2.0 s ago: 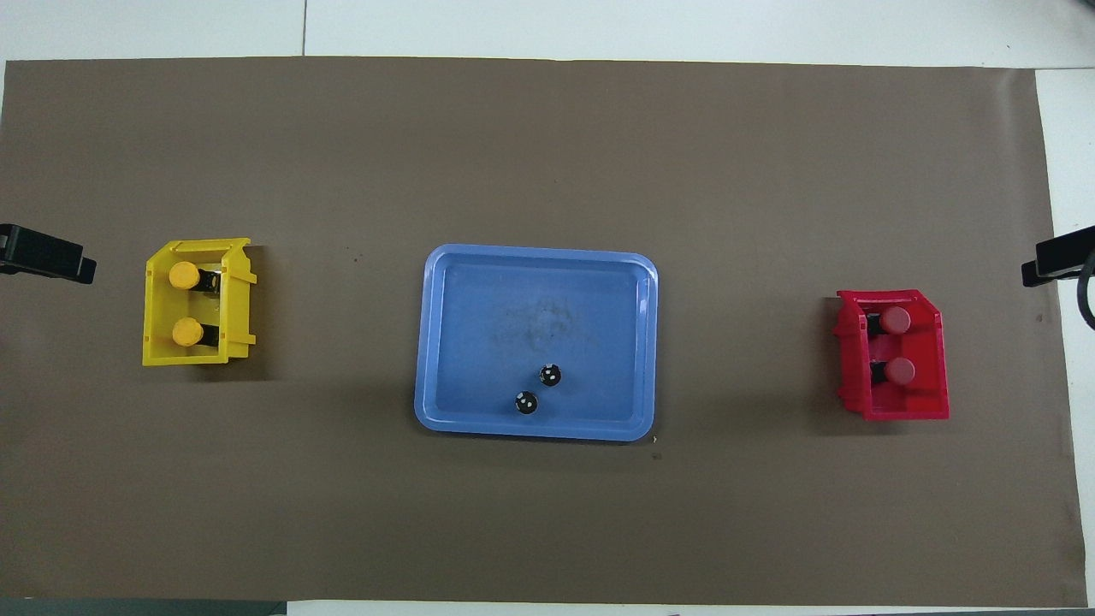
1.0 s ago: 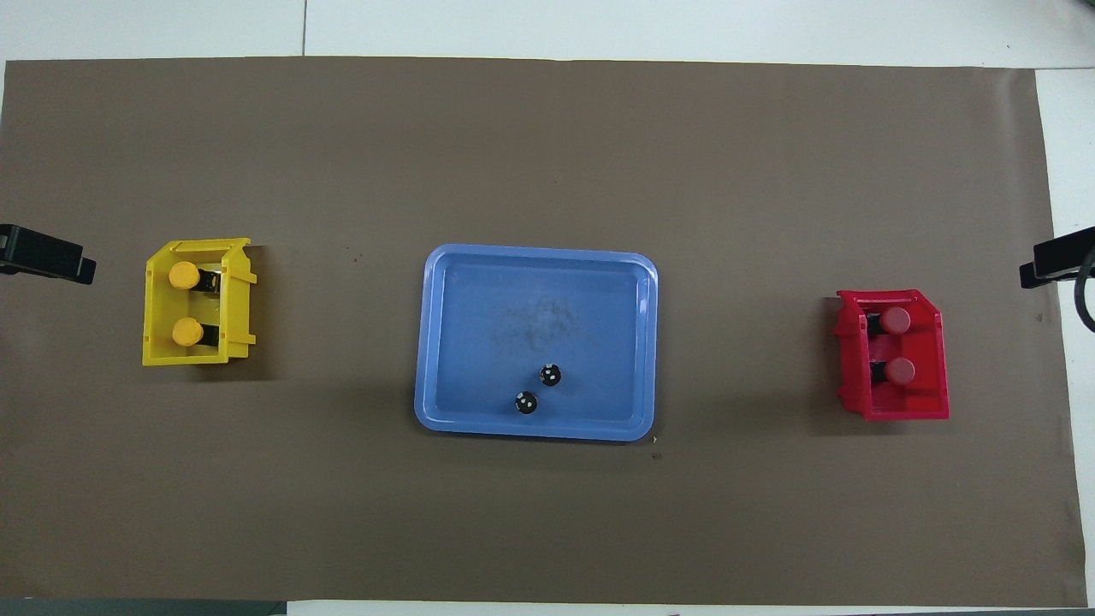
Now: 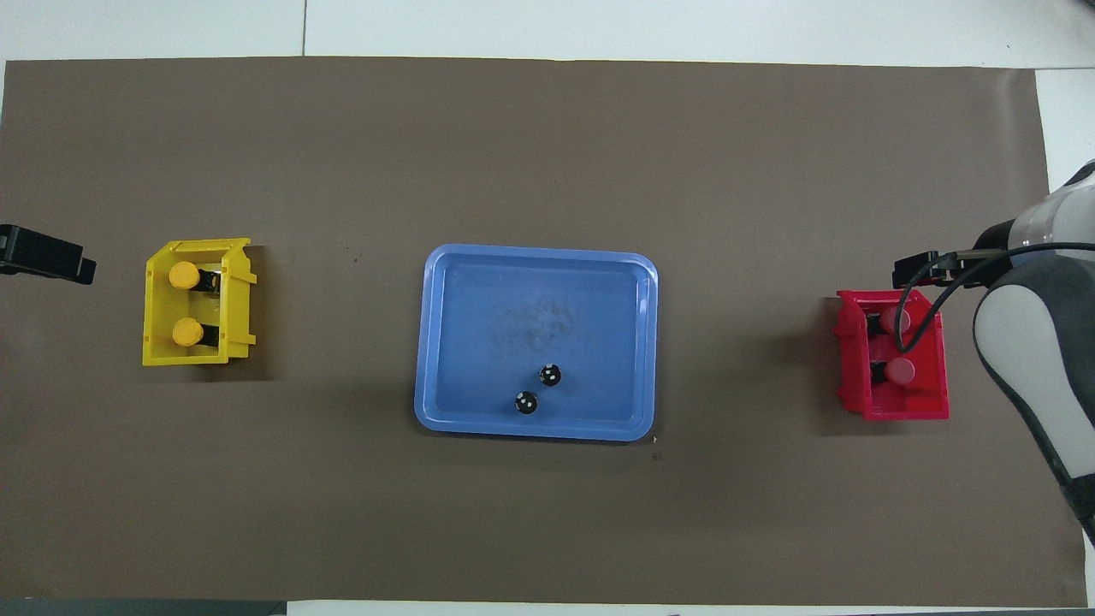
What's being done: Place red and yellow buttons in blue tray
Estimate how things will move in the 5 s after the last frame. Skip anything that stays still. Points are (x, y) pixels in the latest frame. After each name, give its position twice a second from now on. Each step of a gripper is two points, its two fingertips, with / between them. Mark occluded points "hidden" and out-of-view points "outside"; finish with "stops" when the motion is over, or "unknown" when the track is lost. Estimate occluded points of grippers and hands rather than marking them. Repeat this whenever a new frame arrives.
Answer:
red button: (890, 322) (890, 322) (890, 322) (890, 322) (890, 322) (890, 322) (889, 318) (881, 284) hidden hidden hidden
robot's left gripper: (82, 271)/outside (82, 271)/outside (82, 271)/outside (82, 271)/outside (83, 276)/outside (77, 305)/outside (89, 300)/(4, 301) (130, 282)/(69, 284) (181, 268)/(128, 272) (195, 272)/(144, 276) (202, 269)/(152, 273)
robot's right gripper: (960, 279)/(894, 280) (928, 293)/(872, 296) (921, 302)/(870, 306) (924, 306)/(873, 310) (924, 312)/(877, 316) (918, 316)/(876, 319) (911, 314)/(884, 317) (955, 280)/(922, 285) (680, 262)/(647, 260) (573, 302)/(545, 299) (569, 315)/(542, 313)

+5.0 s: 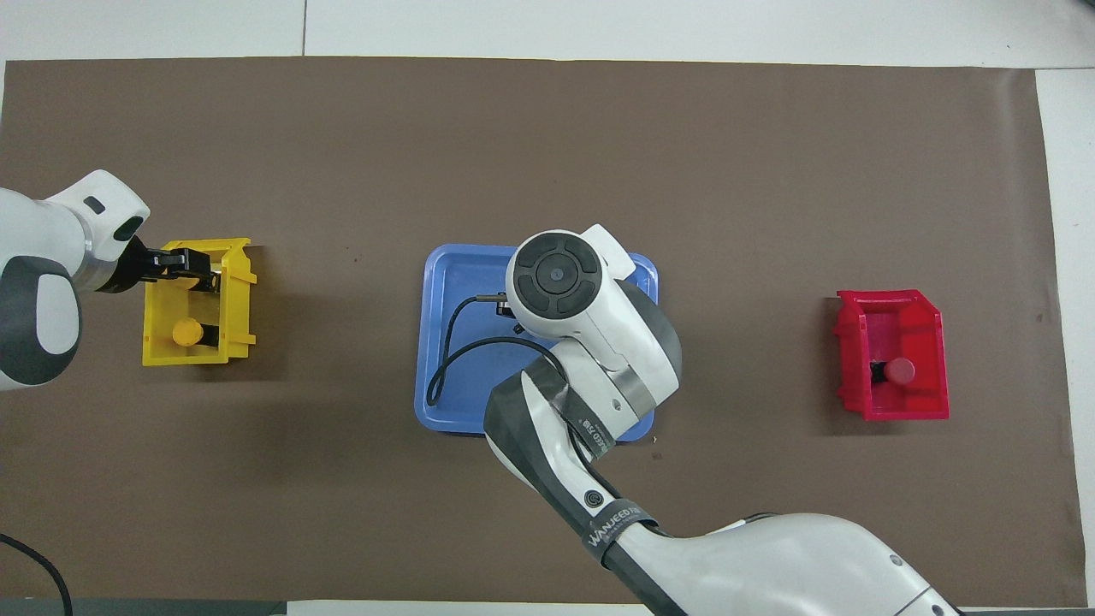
yellow button: (192, 277) (191, 277) (181, 275) (339, 287) hidden hidden hidden (495, 306) stops
robot's left gripper: (202, 269)/(151, 273) (207, 273)/(169, 276) (164, 255)/(133, 258) (357, 279)/(326, 281) (490, 319)/(462, 323) (499, 300)/(472, 303) (504, 300)/(470, 305) (491, 303)/(425, 314) (246, 289)/(168, 288) (139, 292)/(61, 293) (178, 299)/(122, 300)
robot's right gripper: (569, 315)/(542, 313) (578, 306)/(535, 303) (755, 280)/(704, 278) (931, 334)/(880, 340) (926, 336)/(883, 343) (922, 337)/(880, 345) (920, 344)/(878, 352) (921, 352)/(881, 359) (919, 356)/(879, 363) (917, 361)/(878, 367) (911, 363)/(884, 368)

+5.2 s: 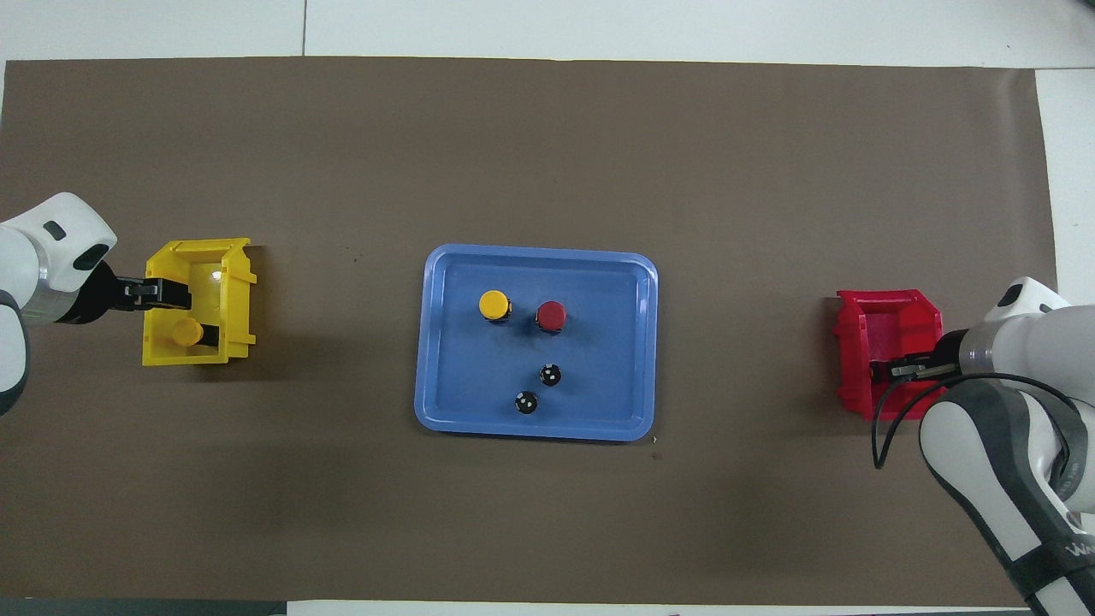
red button: (895, 371) (904, 344) (781, 289) (616, 278) (606, 298) hidden (616, 315) stops
yellow button: (193, 332) (193, 332) (193, 332) (193, 332) (214, 328) (280, 314) (397, 318) (439, 309) (448, 305) stops
robot's left gripper: (183, 300)/(130, 302) (192, 308)/(142, 310) (200, 314)/(155, 315) (204, 324)/(162, 326) (191, 321)/(163, 321) (272, 297)/(239, 297) (426, 313)/(395, 311) (446, 298)/(417, 298) (460, 296)/(433, 296) (462, 293)/(428, 294) (462, 295)/(414, 297)
robot's right gripper: (913, 361)/(885, 365) (944, 330)/(913, 336) (804, 262)/(767, 264) (626, 276)/(596, 274) (631, 296)/(602, 295) (641, 311)/(605, 308) (745, 243)/(671, 230) (927, 262)/(834, 247) outside/(1034, 271) stops

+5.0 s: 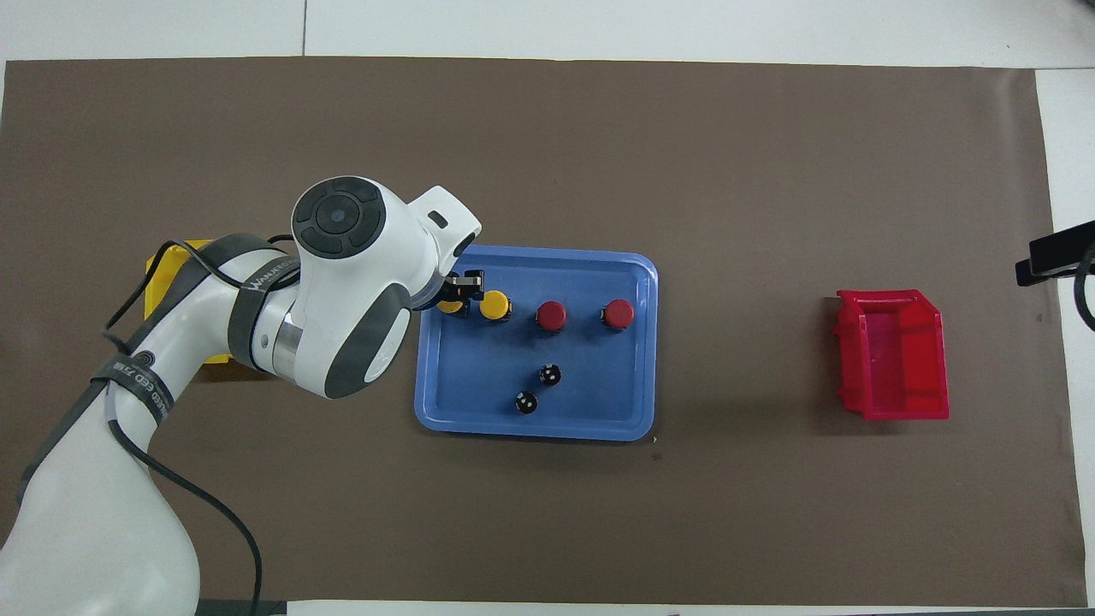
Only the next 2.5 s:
robot's left gripper: (462, 295)/(416, 297) (412, 269)/(343, 278) (251, 278)/(168, 290) (129, 292)/(42, 297) (86, 271)/outside (121, 259)/(35, 263)

